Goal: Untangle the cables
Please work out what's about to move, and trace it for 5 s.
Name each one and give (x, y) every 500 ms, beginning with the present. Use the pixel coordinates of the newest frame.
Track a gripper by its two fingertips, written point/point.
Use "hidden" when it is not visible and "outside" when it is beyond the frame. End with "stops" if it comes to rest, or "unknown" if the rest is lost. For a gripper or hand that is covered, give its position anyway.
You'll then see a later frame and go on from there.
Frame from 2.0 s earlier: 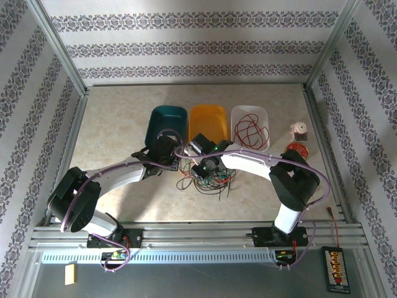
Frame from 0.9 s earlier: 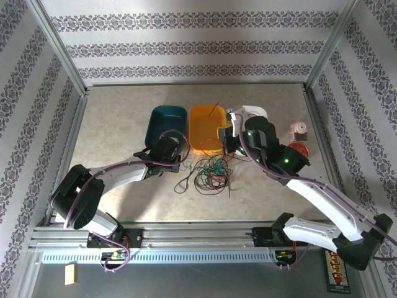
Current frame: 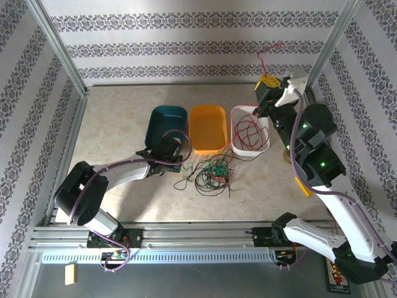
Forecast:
red cable: (251, 104) (262, 84) (262, 98) (261, 117) (254, 123) (250, 128) stops
short green cable: (190, 167) (190, 167) (191, 168) (191, 168) (191, 168) (191, 168) (191, 168) (192, 172) (192, 177) stops
robot's left gripper: (177, 163)/(177, 163) (177, 163)/(177, 163) (179, 163)/(179, 163) (179, 163)/(179, 163) (180, 163)/(180, 163) (180, 163)/(180, 163) (180, 163)/(180, 163) (182, 161)/(182, 161) (191, 163)/(194, 165) (191, 162)/(201, 167) (200, 162)/(209, 168)
robot's right gripper: (261, 78)/(261, 77) (273, 45)/(273, 45) (270, 55)/(270, 55) (264, 86)/(265, 86) (249, 107)/(249, 107) (246, 127)/(246, 128) (240, 128)/(246, 129) (240, 122)/(249, 123) (212, 177)/(220, 174) (210, 184)/(219, 180) (212, 182)/(221, 178)

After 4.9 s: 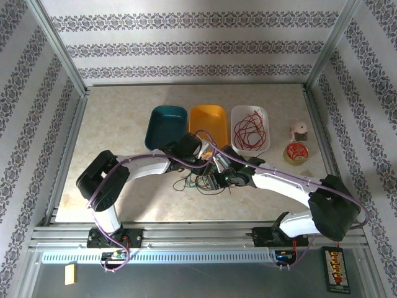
red cable: (218, 175) (218, 175) (221, 167) (223, 157) (219, 154) (219, 156) (220, 159) (220, 159) (220, 158) (226, 151) (233, 144)
long green cable: (212, 171) (212, 171) (215, 171) (219, 167) (217, 163) (215, 164) (214, 167) (214, 167) (214, 167) (210, 167) (205, 167)
robot's left gripper: (199, 162)/(208, 168) (201, 163)/(209, 168) (200, 163)/(208, 169) (198, 166)/(207, 171) (193, 168)/(203, 175) (197, 162)/(209, 175) (201, 162)/(213, 176) (203, 161)/(216, 175) (211, 164)/(211, 165) (200, 160)/(200, 160) (195, 166)/(196, 166)
robot's right gripper: (212, 182)/(221, 178) (214, 184)/(222, 181) (222, 172)/(222, 172) (222, 142)/(222, 142) (214, 138)/(215, 138) (210, 144)/(210, 144) (208, 149)/(208, 149) (209, 149)/(209, 149) (212, 147)/(212, 147) (243, 132)/(243, 132) (271, 122)/(271, 122)

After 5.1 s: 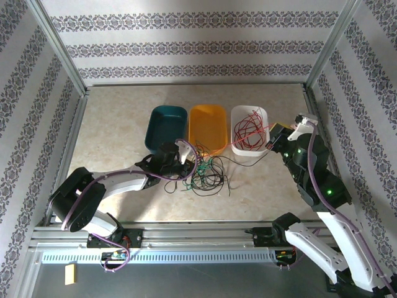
red cable: (234, 143) (238, 172) (237, 178) (237, 181) (236, 180) (233, 183) (232, 167) (234, 158) (236, 164) (244, 163) (254, 129)
robot's left gripper: (195, 166)/(196, 166) (193, 167)/(193, 168) (193, 168)/(193, 168) (193, 168)/(193, 169) (193, 169)/(193, 170) (193, 169)/(193, 169) (194, 168)/(195, 169) (193, 170)/(197, 172) (193, 165)/(200, 170) (202, 159)/(212, 169) (180, 153)/(195, 159)
robot's right gripper: (277, 124)/(277, 124) (335, 116)/(336, 116) (215, 165)/(224, 163) (211, 174)/(220, 171) (209, 171)/(216, 169) (212, 172)/(215, 171) (220, 155)/(220, 155) (237, 133)/(237, 133) (232, 151)/(232, 151) (244, 151)/(245, 151) (266, 116)/(266, 116)

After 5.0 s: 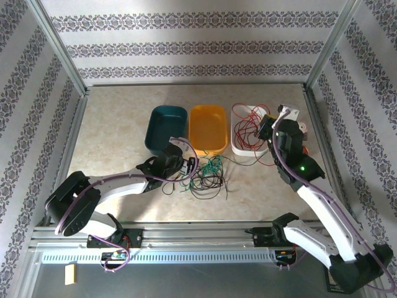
red cable: (254, 129) (254, 117) (253, 119) (252, 121) (251, 124) (249, 128) stops
robot's left gripper: (180, 153)/(195, 159) (177, 152)/(193, 157) (177, 152)/(194, 157) (178, 152)/(194, 157) (178, 152)/(194, 158) (178, 152)/(194, 158) (177, 152)/(194, 157) (176, 149)/(193, 154) (173, 151)/(190, 154) (179, 156)/(194, 161) (194, 161)/(205, 166)
robot's right gripper: (266, 116)/(266, 116) (265, 101)/(265, 101) (266, 106)/(266, 106) (261, 104)/(261, 104) (261, 96)/(261, 96) (259, 116)/(259, 116) (250, 127)/(256, 130) (252, 124)/(262, 129) (206, 166)/(216, 164) (207, 172)/(215, 169) (212, 172)/(212, 172)

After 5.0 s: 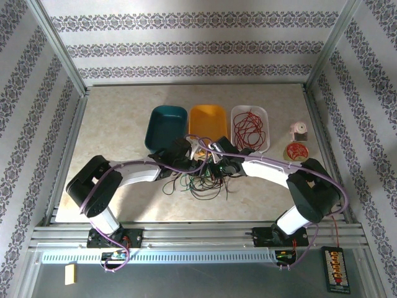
black cable bundle: (205, 178) (206, 178) (208, 179) (212, 183) stops
long green cable: (210, 168) (212, 166) (219, 164) (221, 166) (218, 168) (216, 168) (214, 167) (215, 169) (218, 172) stops
robot's left gripper: (194, 161)/(205, 166) (204, 163)/(204, 163) (200, 160)/(200, 160) (196, 161)/(196, 161) (202, 156)/(202, 156) (206, 153)/(206, 153) (205, 154)/(205, 154) (206, 149)/(208, 150) (181, 163)/(194, 171) (183, 178)/(189, 182) (183, 179)/(190, 183)
robot's right gripper: (212, 172)/(212, 172) (218, 168)/(218, 168) (241, 163)/(241, 163) (243, 167)/(243, 167) (227, 176)/(227, 176) (226, 169)/(226, 169) (227, 163)/(227, 163) (224, 174)/(224, 174) (230, 169)/(236, 169) (237, 161)/(243, 161) (234, 164)/(240, 164)

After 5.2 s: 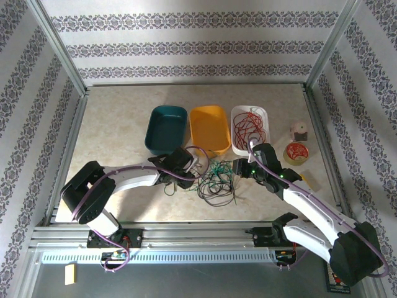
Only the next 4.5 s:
black cable bundle: (212, 183) (212, 183) (212, 183) (212, 183) (212, 183) (212, 183) (212, 183) (211, 184) (205, 189) (204, 189)
long green cable: (220, 173) (219, 173) (219, 174) (219, 174) (220, 173) (220, 173) (220, 173) (218, 173) (212, 177) (209, 176)
short green cable: (191, 184) (192, 178) (195, 163) (196, 150) (202, 142) (205, 136) (203, 134) (201, 138) stops
robot's left gripper: (185, 176)/(191, 180) (187, 179)/(188, 179) (191, 150)/(191, 150) (190, 147)/(190, 147) (188, 141)/(189, 141) (167, 136)/(184, 135) (176, 154)/(194, 159) (200, 165)/(213, 176) (193, 165)/(207, 176) (177, 159)/(194, 166)
robot's right gripper: (234, 164)/(240, 164) (232, 164)/(238, 165) (197, 167)/(206, 163) (199, 158)/(200, 158) (207, 151)/(207, 151) (211, 133)/(211, 133) (207, 126)/(216, 127) (222, 161)/(231, 162) (216, 185)/(222, 184) (213, 167)/(221, 166)

